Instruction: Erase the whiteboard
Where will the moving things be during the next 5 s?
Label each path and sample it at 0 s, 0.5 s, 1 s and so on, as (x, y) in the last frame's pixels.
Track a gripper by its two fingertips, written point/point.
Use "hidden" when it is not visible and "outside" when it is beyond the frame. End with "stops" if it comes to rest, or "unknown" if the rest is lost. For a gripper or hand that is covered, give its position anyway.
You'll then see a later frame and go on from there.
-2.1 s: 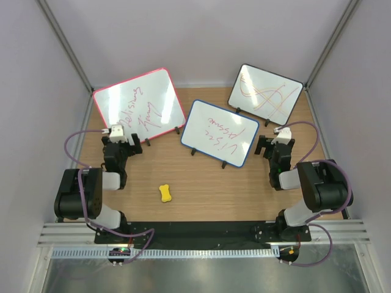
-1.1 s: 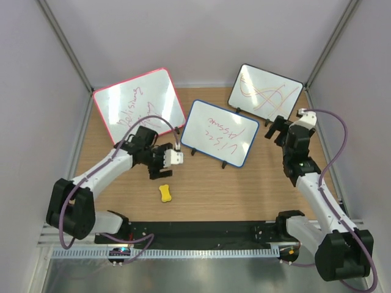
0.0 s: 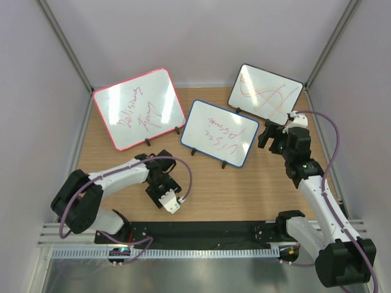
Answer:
robot's left gripper: (170, 189)/(160, 198) (168, 192)/(162, 197) (173, 184)/(171, 191) (186, 144)/(190, 149) (196, 126)/(200, 130) (201, 118)/(205, 122) (205, 119)/(210, 123) (215, 123)/(219, 128) (201, 112)/(206, 116) (209, 120)/(213, 125) (220, 128)/(224, 133)
robot's right gripper: (260, 136)/(280, 141) (257, 138)/(277, 141) (247, 145)/(265, 147) (242, 147)/(257, 149) (241, 147)/(253, 148) (241, 148)/(250, 148) (242, 148)/(247, 148) (241, 149)/(243, 149) stops

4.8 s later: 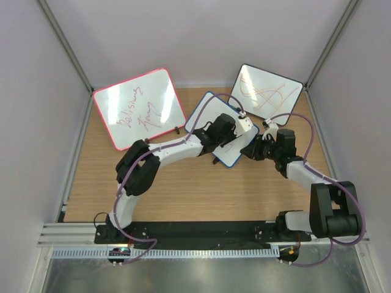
robot's left gripper: (224, 131)/(227, 136) (201, 117)/(205, 121) (213, 120)/(217, 125) (211, 107)/(215, 112) (212, 113)/(215, 117) (215, 129)/(218, 134) (175, 161)/(176, 167) (171, 168)/(174, 180) (171, 164)/(174, 175) (172, 166)/(174, 174) (172, 169)/(173, 174)

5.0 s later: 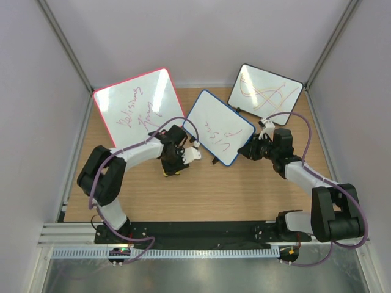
yellow bone-shaped eraser: (172, 172) (174, 167) (179, 170) (179, 170) (179, 170) (179, 170) (179, 170) (183, 158) (190, 139) (201, 126) (204, 130)
robot's left gripper: (172, 169)/(173, 174) (175, 168)/(175, 168) (191, 135)/(193, 141) (174, 163)/(177, 179) (177, 163)/(180, 176) (179, 164)/(181, 174) (179, 168)/(180, 173) (179, 167)/(180, 171) (190, 130)/(194, 134) (202, 127)/(206, 131) (211, 134)/(214, 138)

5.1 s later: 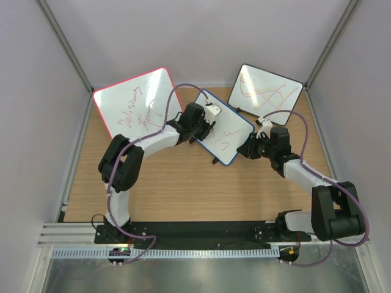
yellow bone-shaped eraser: (205, 131) (204, 128) (213, 138) (198, 125) (213, 136) (200, 123) (215, 119) (232, 133) (231, 126) (242, 138) (226, 136)
robot's left gripper: (204, 130)/(208, 133) (202, 128)/(206, 131) (212, 138)/(215, 142) (194, 123)/(198, 127) (214, 139)/(217, 143) (198, 122)/(202, 125) (212, 117)/(216, 121) (228, 133)/(231, 137) (228, 124)/(232, 128) (241, 137)/(244, 141) (221, 133)/(224, 137)

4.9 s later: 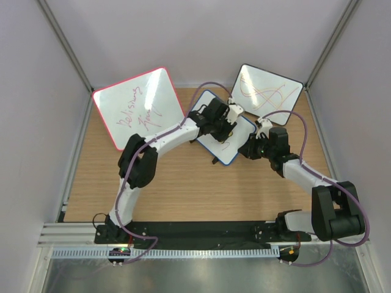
yellow bone-shaped eraser: (227, 136) (226, 135) (233, 145) (222, 145) (223, 148) (221, 149) (210, 147) (217, 146) (229, 149) (219, 146) (209, 140)
robot's left gripper: (223, 134)/(226, 138) (221, 133)/(225, 137) (233, 144)/(236, 148) (206, 136)/(210, 139) (209, 137)/(213, 141) (220, 148)/(223, 152) (199, 141)/(202, 145) (217, 149)/(220, 153) (229, 146)/(231, 150) (214, 146)/(217, 150) (210, 140)/(213, 144)

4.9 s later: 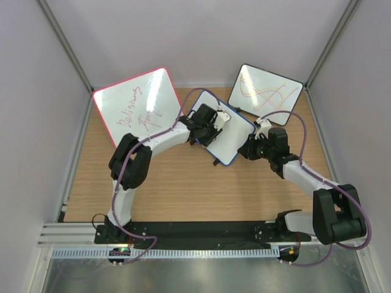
yellow bone-shaped eraser: (210, 140) (207, 135) (195, 125) (195, 127) (187, 133) (160, 155) (148, 168) stops
robot's left gripper: (208, 139)/(211, 143) (221, 143)/(224, 147) (186, 120)/(190, 123) (192, 128)/(196, 131) (188, 125)/(192, 128) (155, 158)/(158, 162) (145, 167)/(148, 171) (143, 166)/(152, 177) (144, 158)/(157, 172) (125, 150)/(144, 157) (86, 163)/(109, 162)
robot's right gripper: (239, 150)/(241, 150) (239, 150)/(241, 150) (238, 151)/(240, 150) (238, 151)/(240, 150) (237, 151)/(239, 150) (239, 154)/(241, 153) (239, 154)/(241, 154) (239, 155)/(242, 154) (234, 158)/(246, 156) (244, 153)/(264, 154) (280, 150)/(299, 163)

